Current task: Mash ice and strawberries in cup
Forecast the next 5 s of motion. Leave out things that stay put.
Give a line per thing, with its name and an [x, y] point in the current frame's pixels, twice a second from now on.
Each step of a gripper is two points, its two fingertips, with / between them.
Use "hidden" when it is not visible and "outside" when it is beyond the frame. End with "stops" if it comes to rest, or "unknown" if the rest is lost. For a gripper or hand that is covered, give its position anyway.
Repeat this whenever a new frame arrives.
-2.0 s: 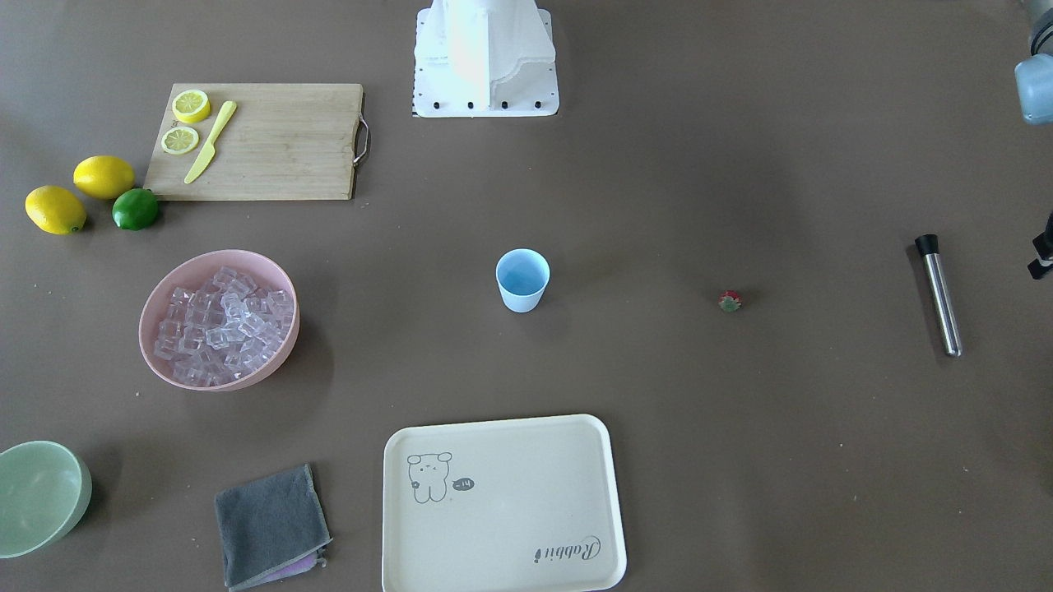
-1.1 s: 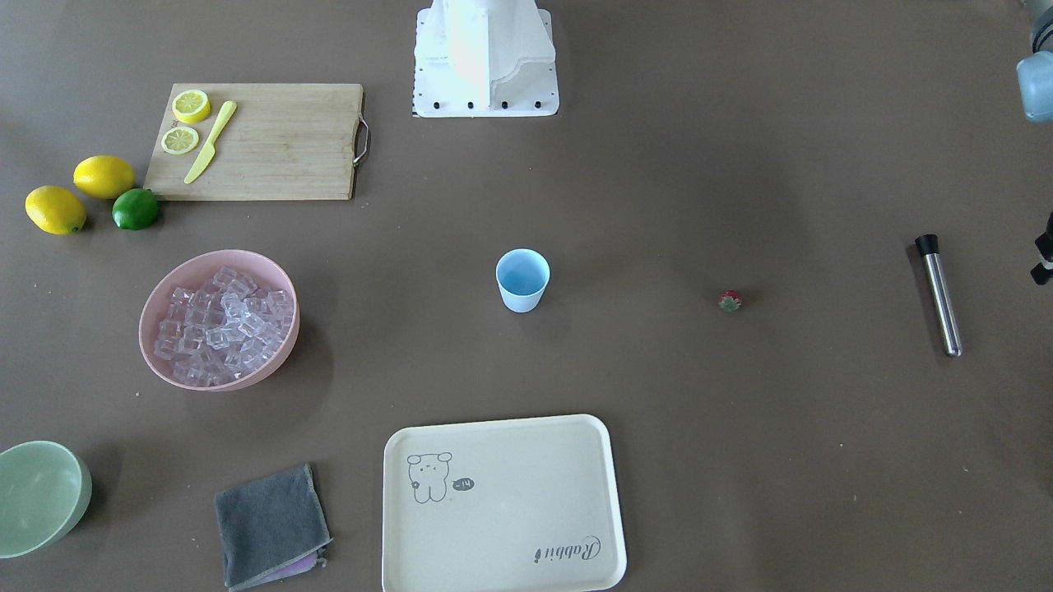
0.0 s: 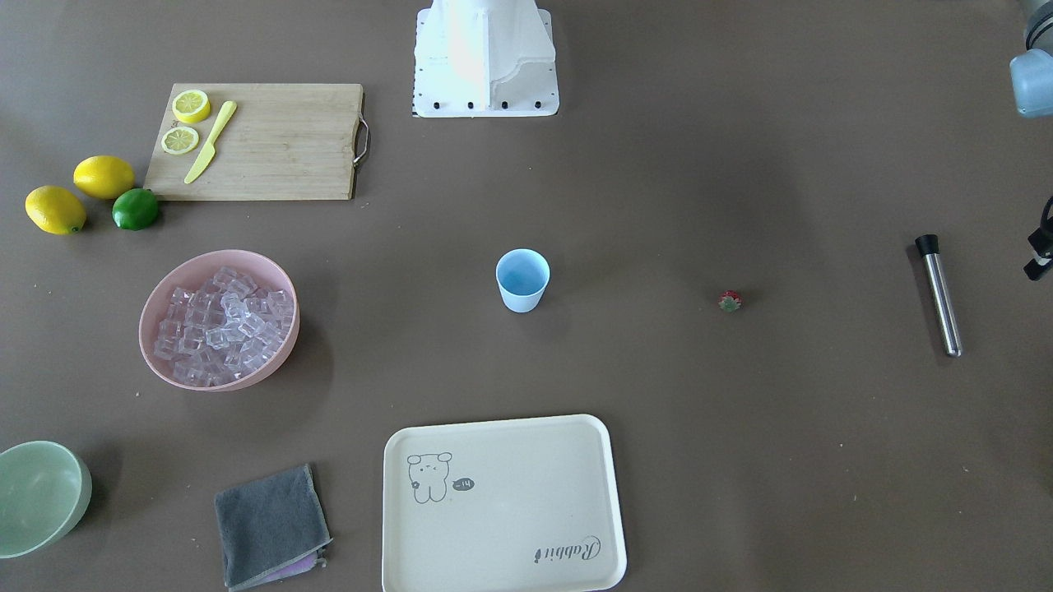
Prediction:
clear ice cube: [252, 307] [252, 307] [252, 307] [252, 307] [252, 307] [252, 307] [252, 307] [248, 307] [244, 307] [270, 292] [303, 274]
robot's left gripper: outside/[1033, 276] outside/[998, 286] outside/[986, 293] outside/[985, 299] outside/[995, 312] outside/[994, 317] outside/[991, 322] stops
robot's right gripper: outside outside [208, 286]/[136, 294] [265, 302]/[200, 307] [271, 314]/[209, 320] [265, 315]/[204, 322] [265, 313]/[207, 319] [264, 311]/[217, 316] [256, 313]/[233, 316] [257, 310]/[236, 313] [247, 294]/[225, 296]

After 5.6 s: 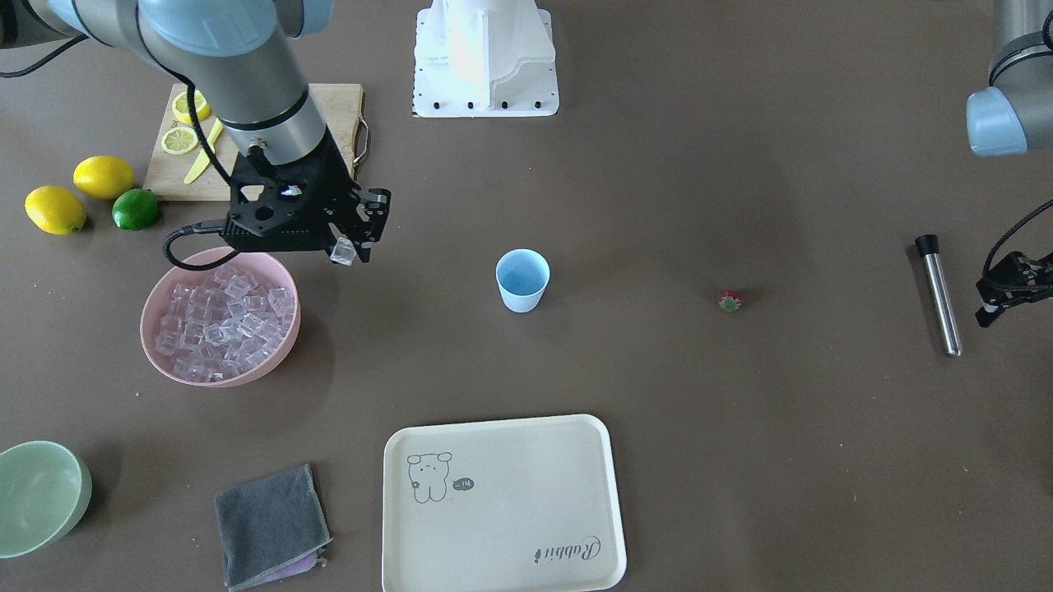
clear ice cube: [342, 252] [439, 256] [527, 260] [528, 258] [526, 258] [525, 269] [524, 280] stops
robot's left gripper: outside/[983, 322] outside/[979, 324] [1048, 335]/[974, 325] [1044, 339]/[971, 330] stops
robot's right gripper: [356, 257]/[332, 258] [507, 263]/[484, 263] [538, 268]/[517, 268] [539, 264]/[518, 264] [537, 263]/[513, 262] [553, 259]/[491, 259] [411, 270]/[339, 282] [273, 321]/[198, 340] [235, 329]/[161, 348] [246, 318]/[177, 338] [262, 313]/[197, 334]

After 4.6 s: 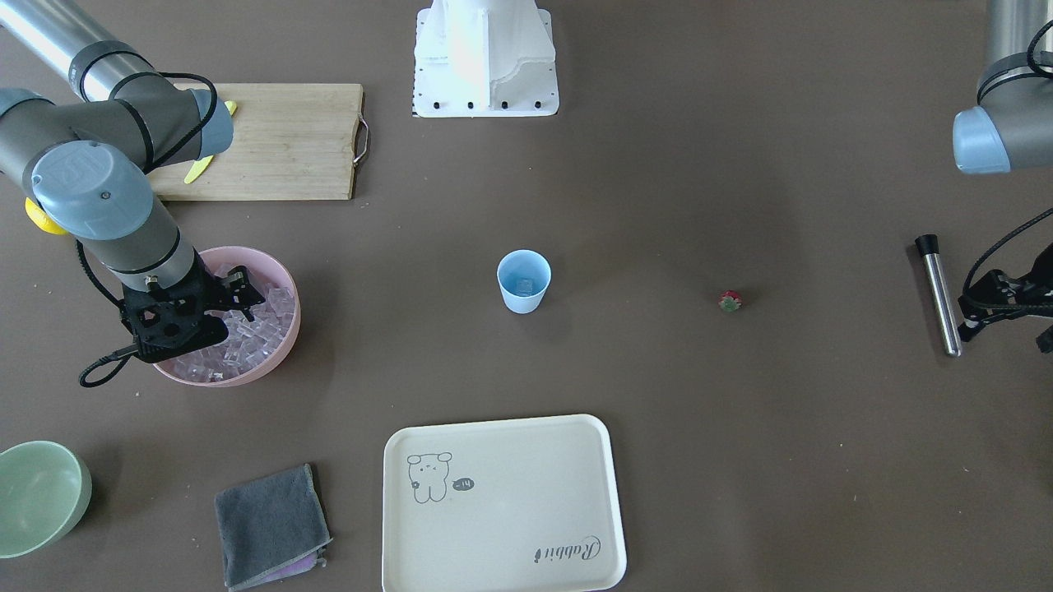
clump of clear ice cubes: [232, 324] hidden hidden hidden hidden [233, 306] [333, 291] [433, 277] [523, 263] stops
robot's right gripper: [248, 317]/[181, 338] [265, 312]/[201, 333] [265, 313]/[201, 334] [260, 319]/[215, 333] [261, 318]/[215, 332] [253, 299]/[201, 313] [335, 263]/[279, 273] [490, 248]/[436, 250] [547, 263]/[499, 263] stops

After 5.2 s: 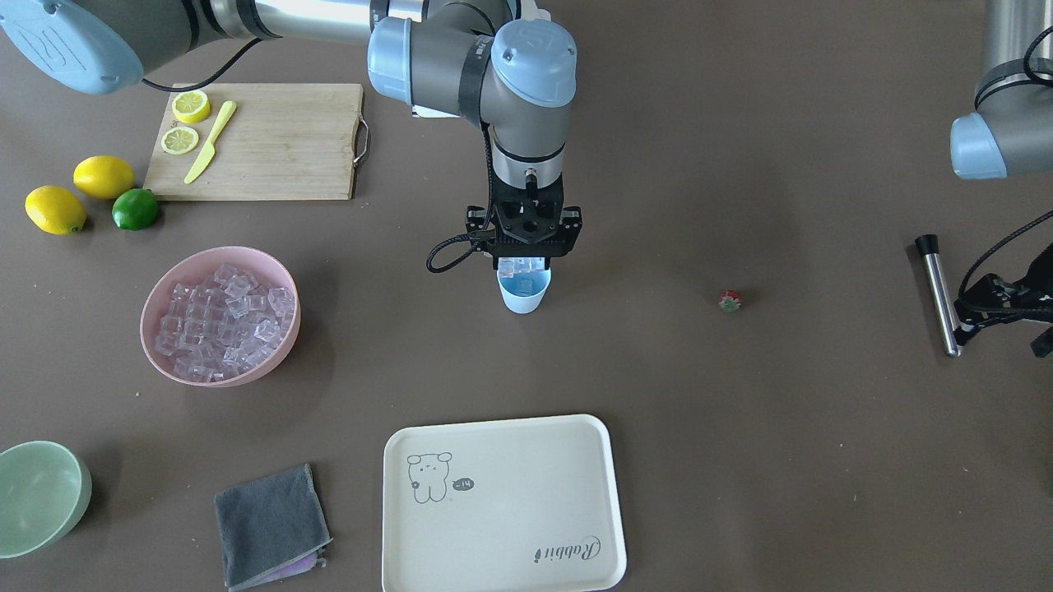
robot's left gripper: [1033, 352]/[960, 340] [1032, 353]/[959, 341] [1033, 353]/[959, 340] [1031, 352]/[958, 340] [1027, 353]/[954, 340] [1026, 354]/[953, 342] [1026, 355]/[953, 342] [1026, 354]/[953, 341] [1027, 353]/[954, 341] [1026, 353]/[953, 340] [989, 358]/[918, 344]

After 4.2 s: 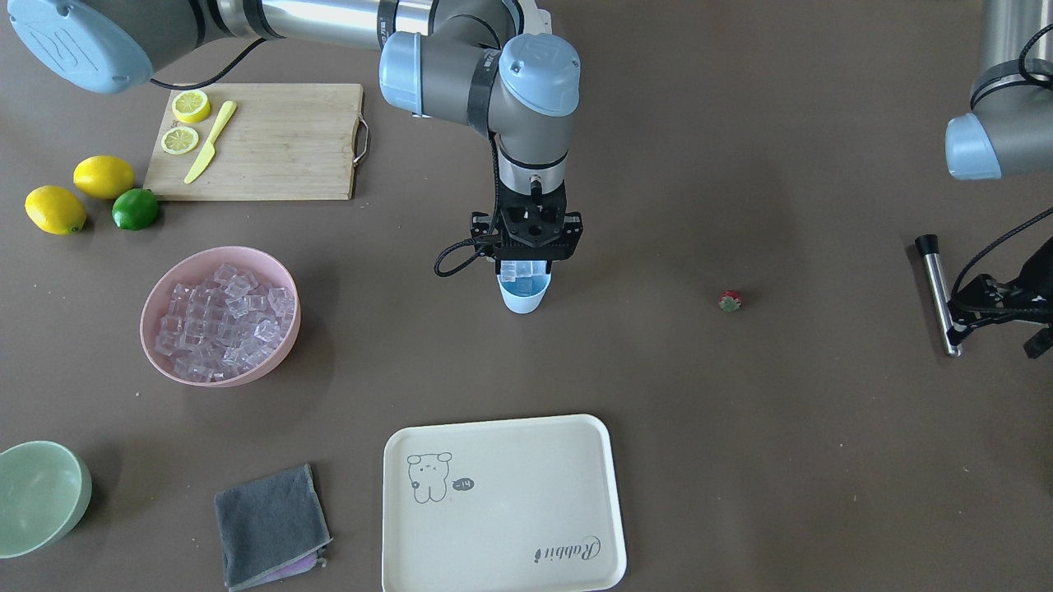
small red strawberry: [730, 301] [730, 301] [730, 301] [730, 301] [730, 301] [730, 301] [730, 301] [729, 301] [728, 301] [712, 300] [651, 291]
robot's left gripper: [1026, 353]/[953, 340] [1024, 355]/[951, 342] [915, 346]/[848, 332] [802, 312]/[742, 300] [779, 302]/[722, 290] [770, 299]/[713, 287] [750, 291]/[696, 281] [752, 300]/[701, 290] [748, 303]/[709, 296] [733, 303]/[714, 299] [650, 292]/[629, 288]
robot's right gripper: [543, 271]/[500, 271] [552, 270]/[493, 269] [499, 297]/[425, 298] [136, 366]/[43, 384] outside outside outside stops

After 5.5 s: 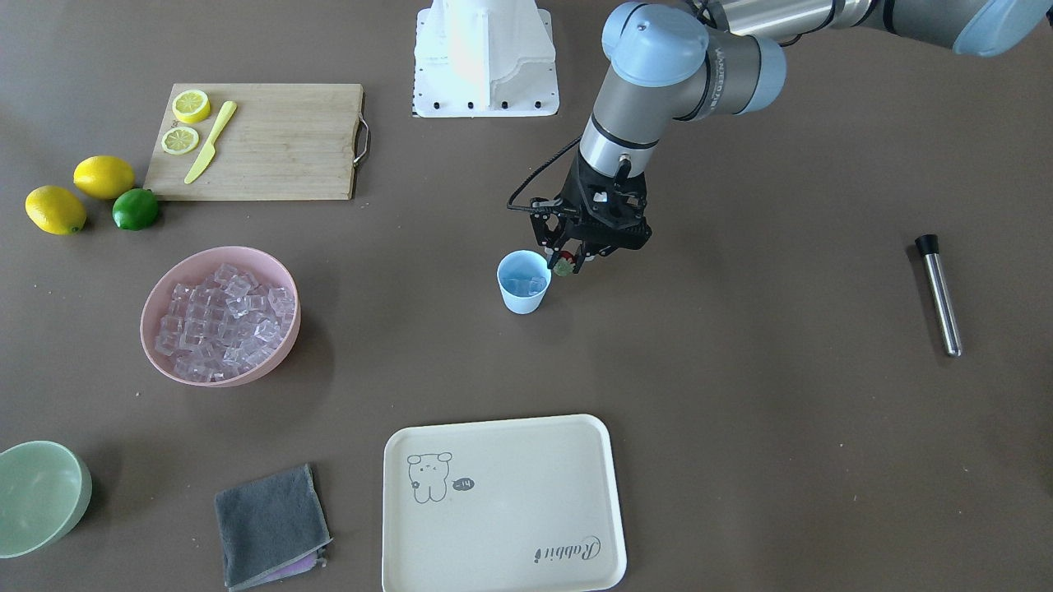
small red strawberry: [564, 263] [544, 270] [524, 276] stops
robot's left gripper: [576, 268]/[555, 265] [543, 271]/[522, 267] [540, 267]/[513, 261] [632, 278]/[572, 269] [933, 331]/[869, 332] outside/[1011, 349] [1010, 337]/[953, 336] [970, 330]/[916, 328] [964, 325]/[917, 323] [948, 323]/[932, 322] [956, 342]/[937, 340]

